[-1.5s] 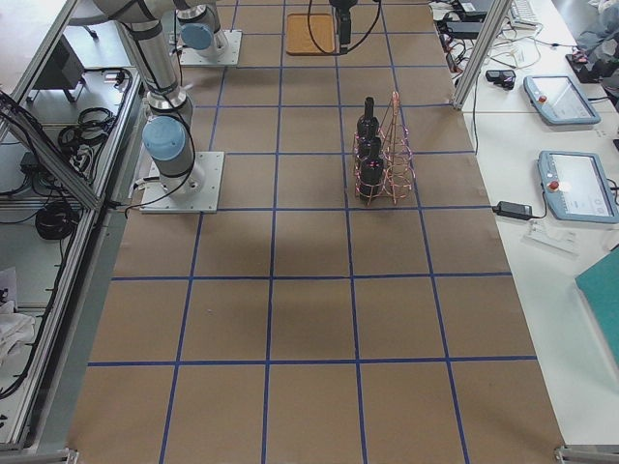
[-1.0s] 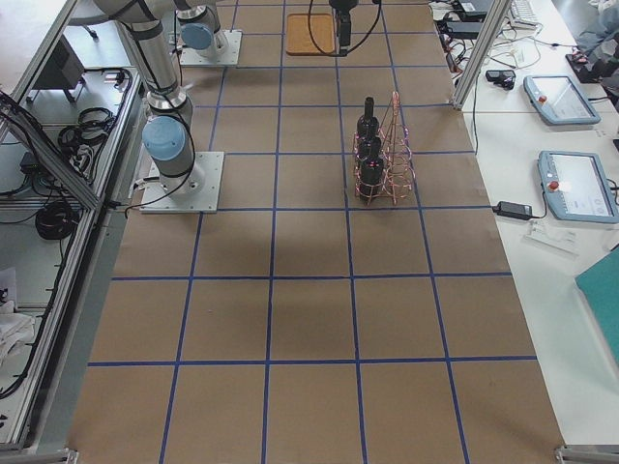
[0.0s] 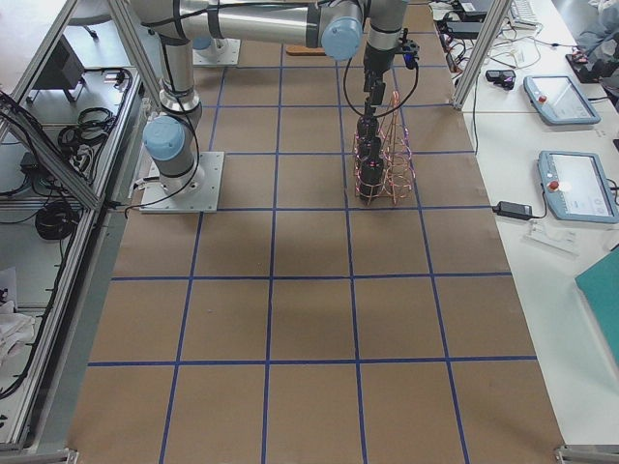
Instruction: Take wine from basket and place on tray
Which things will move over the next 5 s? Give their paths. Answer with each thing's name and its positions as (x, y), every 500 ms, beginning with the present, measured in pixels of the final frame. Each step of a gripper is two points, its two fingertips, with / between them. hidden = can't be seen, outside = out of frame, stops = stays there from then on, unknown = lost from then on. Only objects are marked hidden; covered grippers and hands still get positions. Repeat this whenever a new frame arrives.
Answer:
dark wine bottle: (369, 153) (370, 152) (371, 151) (371, 151) (355, 132) (336, 111) (325, 86) (318, 64) (313, 57) (312, 60) (311, 62)
robot's right gripper: (367, 92)/(370, 111) (370, 110)/(374, 128) (371, 120)/(374, 136) (373, 124)/(375, 131) (378, 94)/(380, 101) (341, 70)/(341, 77) (323, 51)/(321, 57) (319, 33)/(316, 38) (315, 29)/(311, 34) (313, 32)/(309, 37) (319, 27)/(310, 38)

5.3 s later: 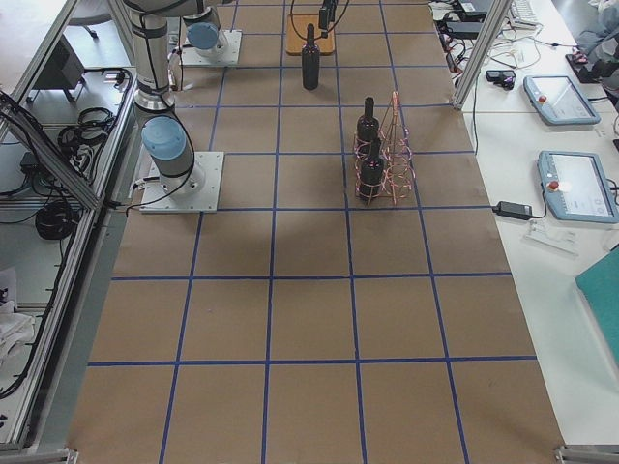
dark wine bottle: (310, 63) (310, 63) (310, 63) (310, 63) (310, 63) (310, 63) (310, 64) (318, 48) (324, 30) (319, 20) (314, 12)
robot's left gripper: outside outside (312, 10)/(309, 23) (314, 23)/(310, 35) (314, 30)/(310, 42) (313, 34)/(311, 42) (313, 35)/(311, 41) (316, 31)/(314, 35) (327, 2)/(325, 6) outside outside
robot's right gripper: (330, 24)/(323, 38) (343, 44)/(342, 61) (345, 65)/(347, 85) (340, 65)/(340, 85) (344, 58)/(345, 77) (346, 52)/(347, 71) (344, 50)/(346, 69) stops

